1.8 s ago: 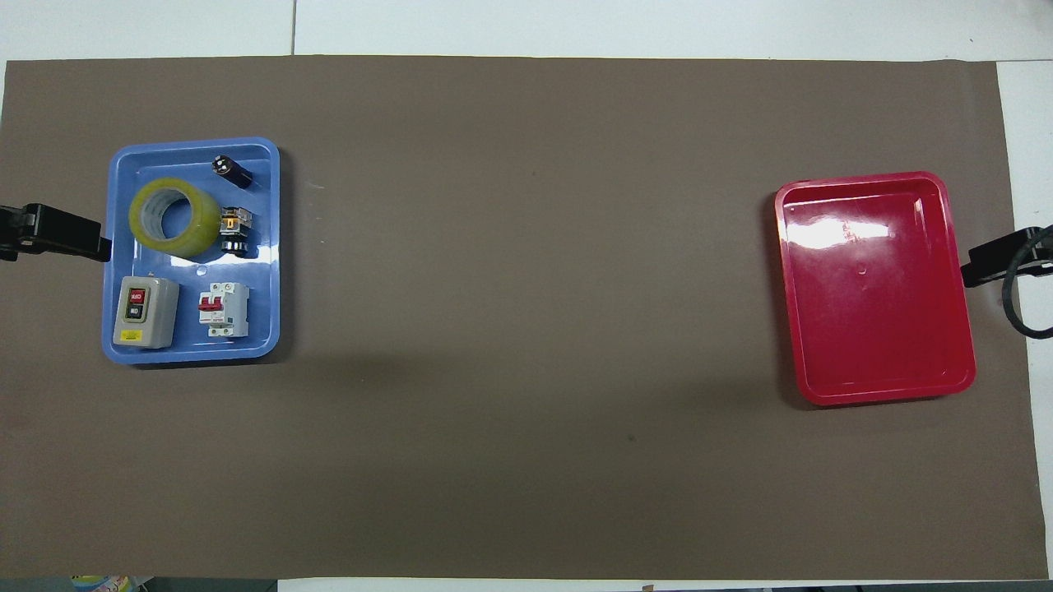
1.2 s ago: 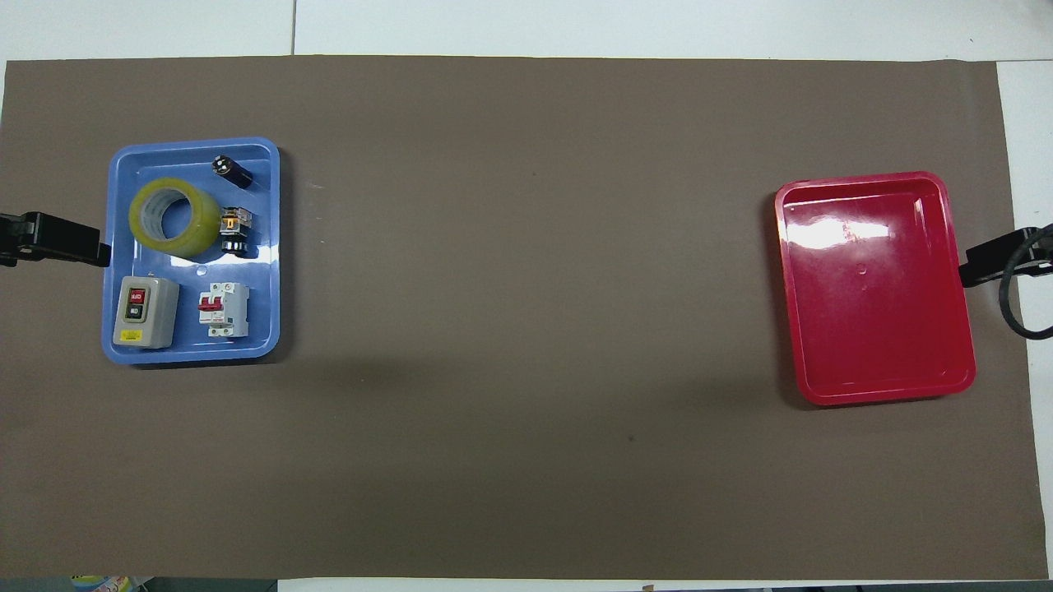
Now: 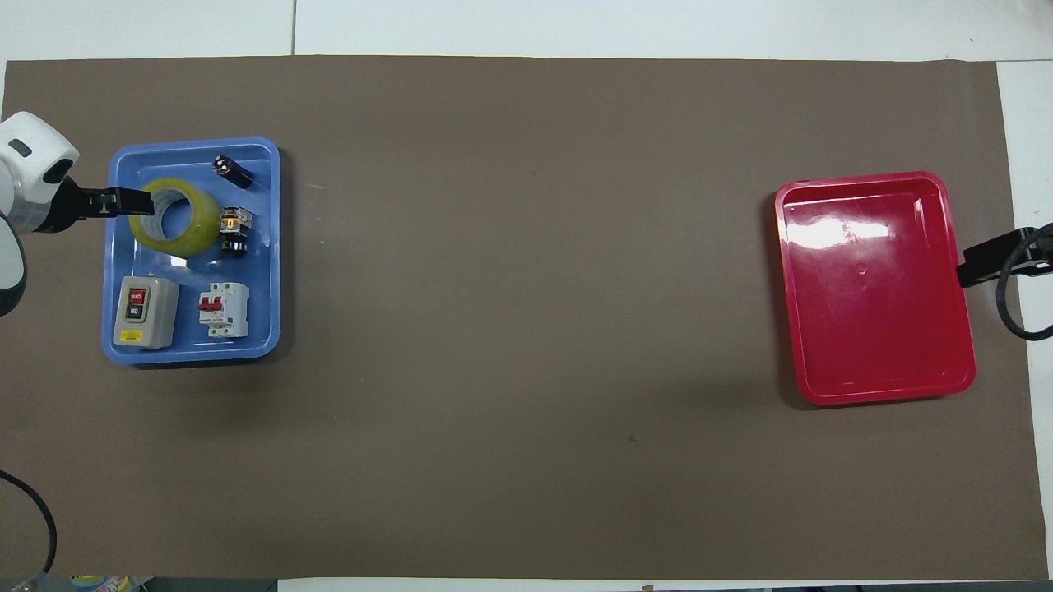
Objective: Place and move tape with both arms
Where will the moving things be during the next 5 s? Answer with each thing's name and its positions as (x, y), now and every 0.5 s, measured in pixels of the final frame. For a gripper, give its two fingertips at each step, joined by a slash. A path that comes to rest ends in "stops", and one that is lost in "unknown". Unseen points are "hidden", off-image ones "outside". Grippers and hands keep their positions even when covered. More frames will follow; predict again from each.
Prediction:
yellow tape roll: (174, 217) (174, 217) (174, 217) (174, 218) (160, 213) (187, 201) (354, 234) (489, 267) (540, 280) stops
robot's left gripper: (142, 206)/(77, 211) (157, 207)/(99, 222) (167, 208)/(110, 223) (175, 226)/(133, 238) (137, 223)/(124, 227) (153, 204)/(138, 207) (347, 231)/(332, 233) (469, 266)/(456, 269) (516, 273)/(503, 275) (531, 269)/(485, 276) (416, 265)/(344, 276)
robot's right gripper: outside/(967, 275) outside/(967, 275) outside/(967, 275) outside/(967, 275) outside/(967, 275) outside/(966, 275) outside/(966, 275) outside/(966, 275) outside/(966, 275) outside/(966, 275) (953, 243)/(869, 256)

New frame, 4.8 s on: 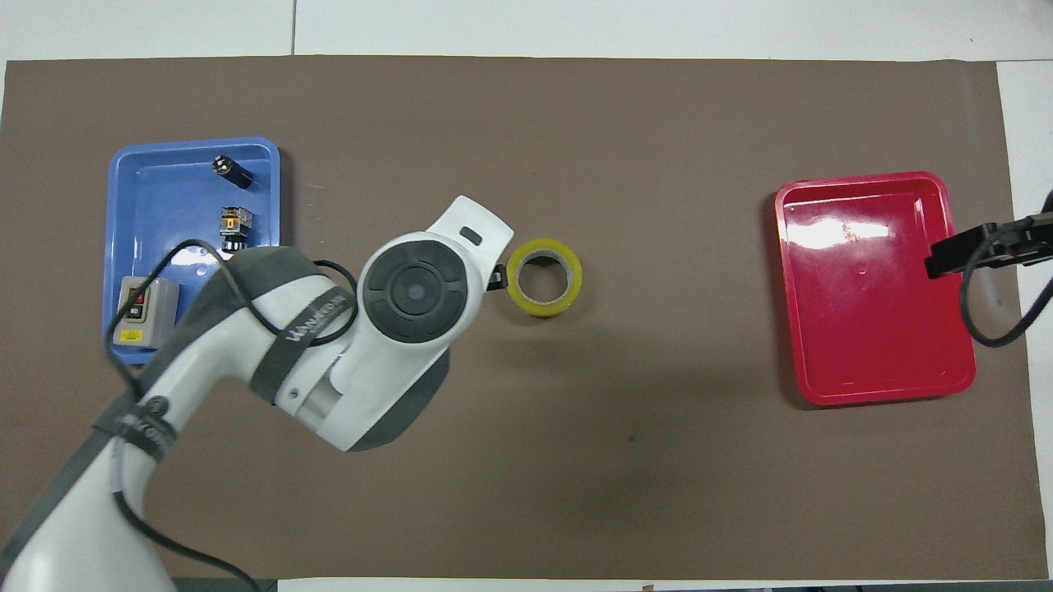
yellow tape roll: (545, 278) (545, 278) (545, 278) (550, 280) (629, 265) (759, 244) (883, 278) (875, 292) stops
robot's left gripper: (482, 276)/(415, 288) (300, 259)/(223, 270) (138, 248)/(50, 253) (94, 249)/(1, 252) (77, 262)/outside (83, 263)/outside (84, 265)/outside (84, 266)/outside (78, 266)/outside (76, 267)/outside (66, 268)/outside
robot's right gripper: (1022, 254)/(933, 266) (765, 233)/(689, 241) (608, 254)/(548, 259) (599, 273)/(571, 276) (614, 273)/(601, 275) (807, 229)/(793, 233) (926, 263)/(914, 268) (908, 277)/(896, 282) (954, 251)/(904, 272) outside/(994, 254) outside/(1038, 269)

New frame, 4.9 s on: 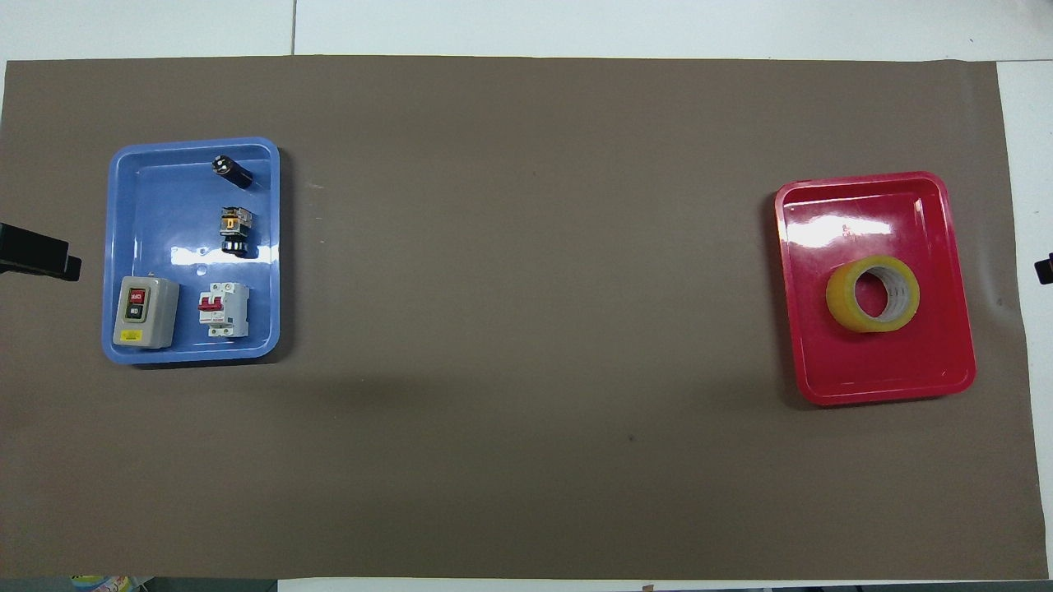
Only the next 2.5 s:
robot's right gripper: outside/(1048, 270) outside/(1020, 253) outside/(1011, 252) outside/(1005, 251) outside/(985, 248) outside/(976, 247)

